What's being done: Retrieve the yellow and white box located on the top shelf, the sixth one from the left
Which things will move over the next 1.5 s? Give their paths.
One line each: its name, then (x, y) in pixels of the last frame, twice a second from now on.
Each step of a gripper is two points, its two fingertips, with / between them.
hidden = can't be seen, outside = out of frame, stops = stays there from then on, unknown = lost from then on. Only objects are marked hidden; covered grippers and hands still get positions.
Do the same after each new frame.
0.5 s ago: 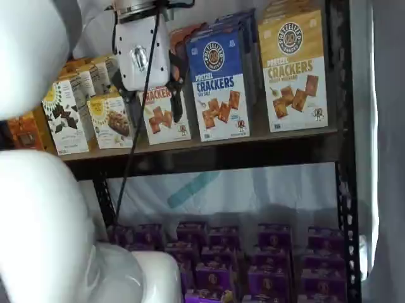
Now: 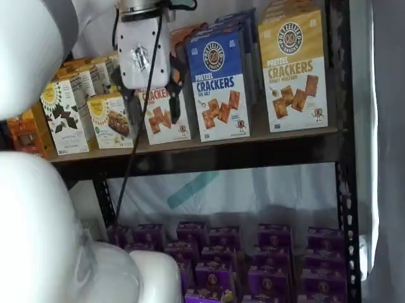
robot gripper: (134, 128)/(175, 124) (164, 117)/(205, 109) (200, 106)/(240, 93) (221, 95)/(262, 82)

